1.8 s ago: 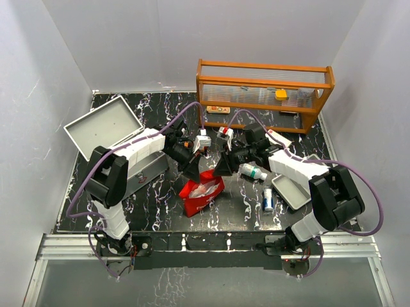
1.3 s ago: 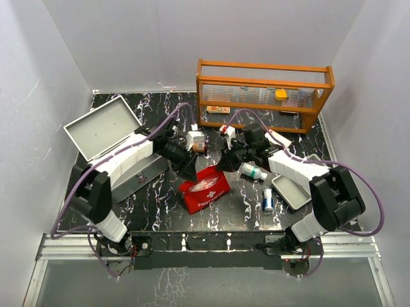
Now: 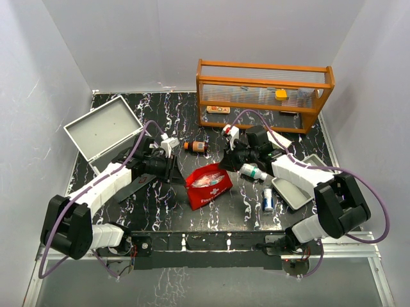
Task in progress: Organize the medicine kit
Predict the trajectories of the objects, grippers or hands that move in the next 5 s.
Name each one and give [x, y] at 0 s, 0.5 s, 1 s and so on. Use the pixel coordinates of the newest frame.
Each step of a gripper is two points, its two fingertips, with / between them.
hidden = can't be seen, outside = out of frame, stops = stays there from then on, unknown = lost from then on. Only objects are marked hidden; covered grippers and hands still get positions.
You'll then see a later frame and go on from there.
red first aid pouch: [209, 186] [209, 185] [209, 180] [205, 171] [202, 168] [201, 171] [201, 172] [202, 173] [198, 175] stops
robot's left gripper: [184, 183]/[186, 183] [186, 184]/[186, 184] [188, 177]/[188, 177] [188, 166]/[189, 166] [187, 175]/[187, 175] [187, 174]/[188, 174] [189, 174]/[189, 174] stops
robot's right gripper: [217, 166]/[218, 165] [216, 166]/[221, 161] [220, 149]/[231, 147] [220, 161]/[229, 159] [208, 177]/[214, 174] [197, 169]/[201, 167] [195, 168]/[197, 168] [197, 161]/[201, 159] [195, 190]/[202, 184] [189, 185]/[197, 181] [188, 183]/[192, 182]

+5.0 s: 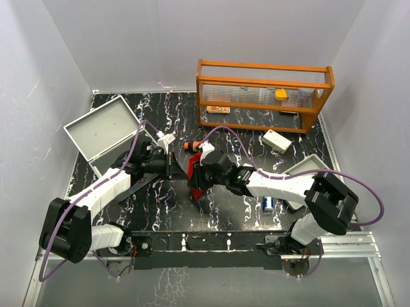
red first aid pouch: [198, 175] [198, 176] [199, 176] [199, 176] [199, 176] [199, 175] [199, 174] [197, 173] [195, 168] [194, 166] [196, 169]
robot's right gripper: [188, 183]/[192, 182] [190, 184]/[192, 183] [194, 186]/[200, 183] [191, 189]/[198, 185] [189, 184]/[194, 181] [191, 183]/[193, 182] [195, 184]/[197, 183] [197, 181]/[198, 179] [198, 178]/[200, 177] [198, 171]/[200, 171] [203, 167]/[205, 166]

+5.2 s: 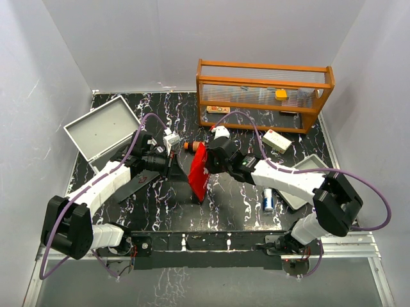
red first aid pouch: [199, 173] [200, 174] [202, 176] [199, 174] [194, 175] [197, 177] [195, 177] [193, 177] [194, 178] [196, 178] [206, 178]
robot's left gripper: [189, 180]/[189, 180] [188, 181]/[189, 181] [189, 181]/[189, 181] [190, 176]/[190, 177] [190, 172]/[190, 172] [187, 178]/[187, 179] [185, 177]/[185, 177] [184, 170]/[184, 171] [184, 168]/[184, 168] [184, 169]/[184, 169] [186, 161]/[192, 179]
robot's right gripper: [206, 164]/[208, 164] [216, 159]/[218, 159] [217, 156]/[219, 155] [213, 150]/[226, 145] [206, 151]/[215, 138] [204, 166]/[206, 150] [199, 173]/[199, 156] [199, 176]/[199, 159] [197, 172]/[197, 156] [200, 174]/[199, 170] [212, 173]/[212, 171]

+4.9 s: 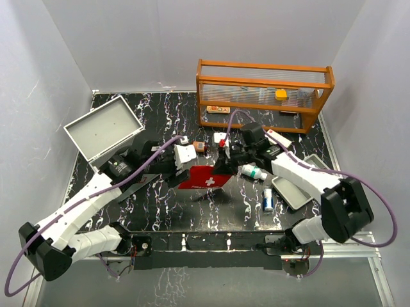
red first aid pouch: [206, 178] [207, 177] [203, 172] [177, 142] [144, 139] [135, 148] [142, 148] [141, 151] [136, 159] [134, 162] [131, 164]
robot's left gripper: [186, 160]/[191, 178] [197, 170]/[200, 176] [200, 176]/[200, 177] [182, 142]/[182, 142] [132, 133]/[133, 132] [132, 152]/[133, 152] [143, 143]/[143, 143] [136, 153]/[137, 152] [125, 160]/[128, 158] [112, 158]/[121, 154] [119, 153]/[130, 149]
robot's right gripper: [210, 173]/[210, 172] [214, 172]/[214, 170] [214, 173]/[213, 166] [219, 147]/[228, 137] [220, 142]/[230, 137] [218, 144]/[227, 140] [218, 144]/[226, 141] [218, 145]/[226, 141] [217, 145]/[225, 141] [216, 147]/[224, 144] [220, 144]/[229, 143]

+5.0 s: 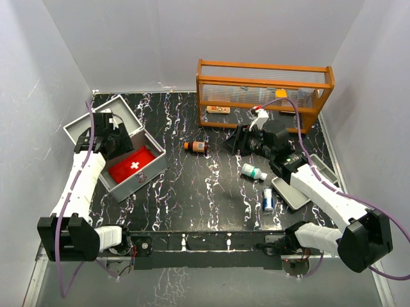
white bottle with green label: [254, 172] [254, 172] [254, 172] [253, 172] [252, 175] [250, 177] [250, 177] [249, 179] [247, 180] [264, 176] [282, 172]
grey divided tray: [304, 182] [304, 182] [304, 182] [302, 181] [298, 180] stops
robot's left gripper: [121, 152]/[132, 148] [157, 135]/[169, 136] [189, 152]/[200, 156] [192, 154]/[203, 159] [196, 159]/[207, 163] [195, 161]/[207, 165] [193, 160]/[206, 165] [192, 160]/[205, 165] [191, 161]/[204, 166] [189, 161]/[202, 167] [182, 163]/[199, 171]
robot's right gripper: [221, 144]/[230, 143] [251, 148]/[268, 152] [276, 164]/[290, 173] [267, 172]/[277, 178] [261, 171]/[270, 177] [261, 167]/[274, 175] [240, 170]/[255, 170] [237, 175]/[252, 173] [240, 175]/[251, 173] [235, 174]/[248, 174] [256, 155]/[265, 159]

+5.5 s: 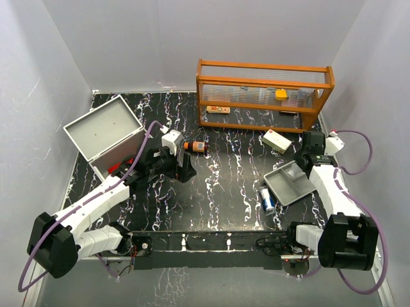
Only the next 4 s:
white bottle with green label: [298, 168] [294, 169] [287, 170] [269, 167] [265, 165] [265, 164] [265, 164] hidden [265, 164]
blue and white tube: [266, 200] [266, 200] [264, 201] [260, 204] stops
grey divided tray: [296, 179] [292, 180] [287, 180] [273, 178] [269, 177] stops
white medicine box: [277, 141] [277, 141] [277, 141] [264, 139] [258, 138] stops
robot's left gripper: [179, 163]/[196, 172] [179, 165]/[197, 173] [180, 165]/[197, 174] [179, 165]/[197, 174] [178, 165]/[196, 173] [163, 145]/[185, 145] [148, 138]/[171, 138] [145, 136]/[169, 136] [145, 135]/[168, 136]
robot's right gripper: [300, 159]/[307, 166] [297, 162]/[303, 170] [288, 163]/[294, 171] [269, 159]/[276, 167] [266, 150]/[278, 160] [231, 149]/[247, 150] [195, 152]/[208, 145] [193, 154]/[205, 144] [194, 148]/[210, 142]

